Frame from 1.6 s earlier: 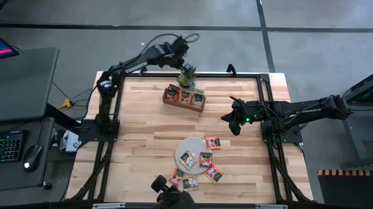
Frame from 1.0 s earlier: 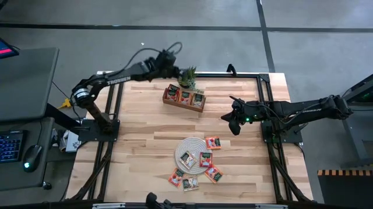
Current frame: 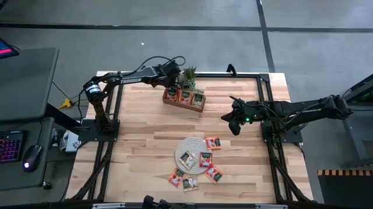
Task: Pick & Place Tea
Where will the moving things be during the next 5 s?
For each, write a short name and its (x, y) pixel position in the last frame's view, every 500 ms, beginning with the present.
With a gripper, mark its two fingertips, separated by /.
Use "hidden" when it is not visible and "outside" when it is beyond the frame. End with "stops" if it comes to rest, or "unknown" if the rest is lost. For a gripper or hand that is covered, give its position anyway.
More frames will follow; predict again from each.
robot's left gripper: (173, 82)/(173, 82) (170, 85)/(170, 85) (171, 79)/(171, 79) (171, 81)/(171, 81) (181, 118)/(181, 118) (197, 155)/(197, 155) (203, 168)/(203, 168) (203, 162)/(203, 162) (207, 164)/(207, 164) (206, 164)/(206, 164) (204, 165)/(204, 165)
robot's right gripper: (221, 118)/(221, 118) (221, 118)/(221, 118) (221, 118)/(221, 118) (222, 121)/(222, 121) (223, 125)/(223, 125) (224, 132)/(224, 132) (225, 139)/(226, 138) (224, 142)/(226, 140) (224, 149)/(226, 147) (222, 149)/(224, 146) (222, 148)/(224, 144)

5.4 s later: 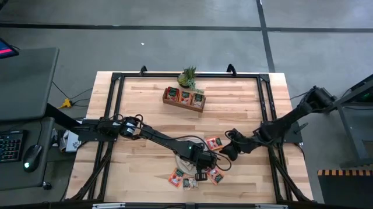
robot's left gripper: (204, 165)/(204, 165) (205, 165)/(205, 165) (206, 165)/(206, 165) (206, 165)/(206, 165) (206, 164)/(206, 164) (206, 165)/(206, 165) (206, 165)/(206, 165) (206, 164)/(206, 164) (207, 163)/(207, 164) (205, 159)/(205, 165) (198, 154)/(198, 160)
robot's right gripper: (219, 152)/(222, 150) (214, 159)/(216, 157) (212, 158)/(214, 156) (212, 159)/(214, 156) (213, 158)/(215, 155) (213, 157)/(215, 154) (212, 154)/(212, 154) (213, 156)/(213, 156) (214, 154)/(214, 154) (214, 152)/(214, 152) (214, 150)/(214, 150)

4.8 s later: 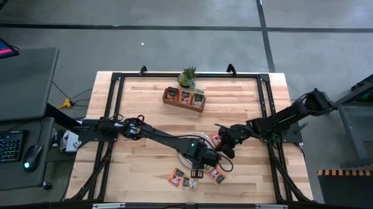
red tea packet: hidden hidden (218, 140) (224, 134) (224, 131) (213, 133) (208, 128) (203, 124) (201, 119) (202, 116) (198, 105)
robot's left gripper: (201, 157)/(201, 163) (191, 146)/(191, 152) (193, 134)/(194, 140) (201, 122)/(203, 128) (204, 114)/(207, 119) (203, 117)/(205, 122) (199, 119)/(200, 125) (199, 118)/(200, 123) (197, 116)/(197, 117) (197, 116)/(197, 116) (191, 111)/(191, 111)
robot's right gripper: (214, 151)/(214, 151) (215, 146)/(215, 146) (222, 139)/(222, 139) (232, 130)/(232, 130) (231, 124)/(231, 124) (218, 126)/(218, 126) (212, 118)/(212, 118) (209, 117)/(209, 117) (208, 118)/(208, 118) (208, 117)/(208, 116) (221, 109)/(221, 103)

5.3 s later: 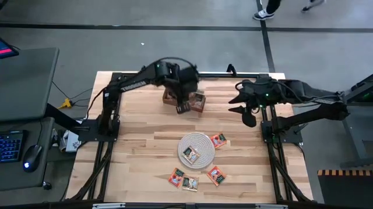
red tea packet: (196, 98) (189, 76) (205, 84) (192, 88) (179, 92) (173, 94) stops
robot's left gripper: (186, 100)/(186, 100) (185, 77)/(185, 77) (201, 83)/(201, 83) (204, 102)/(204, 102) (179, 98)/(179, 98) (169, 90)/(169, 90) (168, 93)/(168, 93) (169, 92)/(169, 92) (170, 93)/(170, 93) (171, 95)/(171, 96) (171, 95)/(171, 97)
robot's right gripper: (228, 110)/(228, 103) (228, 99)/(231, 94) (230, 91)/(233, 87) (234, 94)/(236, 89) (235, 95)/(238, 90) (234, 92)/(237, 87) stops

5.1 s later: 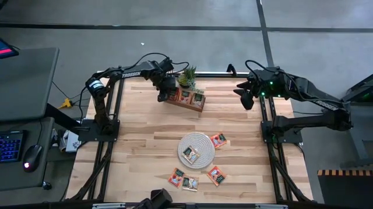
robot's left gripper: (170, 94)/(170, 97) (168, 88)/(168, 94) (164, 82)/(166, 88) (166, 87)/(170, 94) (194, 118)/(198, 125) (210, 143)/(210, 144) (218, 139)/(218, 139) (217, 140)/(217, 140) (214, 142)/(214, 142) stops
robot's right gripper: (233, 91)/(236, 86) (233, 91)/(236, 87) (235, 95)/(237, 90) (238, 101)/(240, 96) (231, 114)/(233, 111) (230, 122)/(231, 119) stops

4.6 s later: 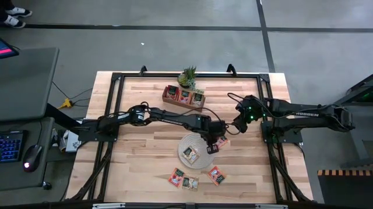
robot's left gripper: (216, 142)/(216, 142) (214, 145)/(214, 145) (214, 144)/(214, 144) (214, 143)/(214, 143) (218, 143)/(218, 143) (219, 143)/(219, 143) (219, 143)/(219, 143) (219, 143)/(219, 143) (218, 141)/(219, 145) (204, 129)/(206, 136) (197, 112)/(199, 120)
robot's right gripper: (231, 124)/(233, 121) (231, 125)/(233, 122) (231, 128)/(234, 125) (229, 138)/(232, 137) (228, 138)/(231, 137) (227, 141)/(229, 139) (225, 140)/(227, 139) (226, 139)/(226, 139) (226, 139)/(226, 139) (227, 141)/(227, 141) (229, 142)/(229, 142)

